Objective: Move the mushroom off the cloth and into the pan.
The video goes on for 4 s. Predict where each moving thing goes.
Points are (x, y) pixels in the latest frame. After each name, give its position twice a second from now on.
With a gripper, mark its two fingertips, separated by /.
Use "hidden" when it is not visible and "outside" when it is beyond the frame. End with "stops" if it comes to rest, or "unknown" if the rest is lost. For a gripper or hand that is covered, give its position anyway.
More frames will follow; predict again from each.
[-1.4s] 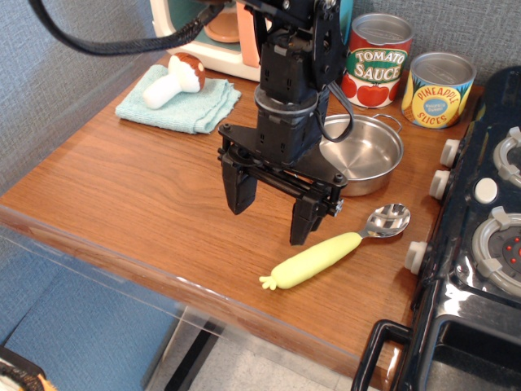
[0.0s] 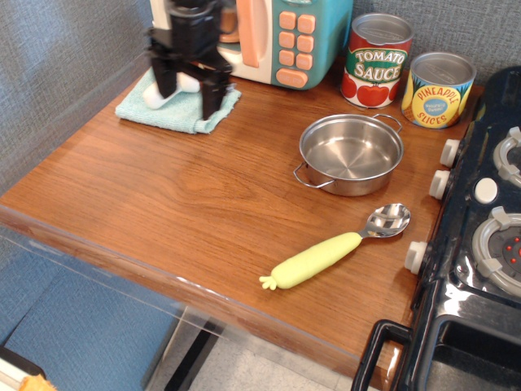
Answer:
white toy mushroom with brown cap: (176, 80) (176, 80) (176, 80) (177, 68) (222, 64) (321, 103) (370, 133) (349, 138) (337, 142)
black robot gripper: (166, 96)/(208, 117) (143, 94)/(182, 110) (145, 100)/(179, 114) (153, 88)/(179, 99) (205, 82)/(224, 91) (303, 121)/(322, 132) (352, 143)/(377, 158) (335, 125)/(375, 151) (325, 115)/(374, 147)

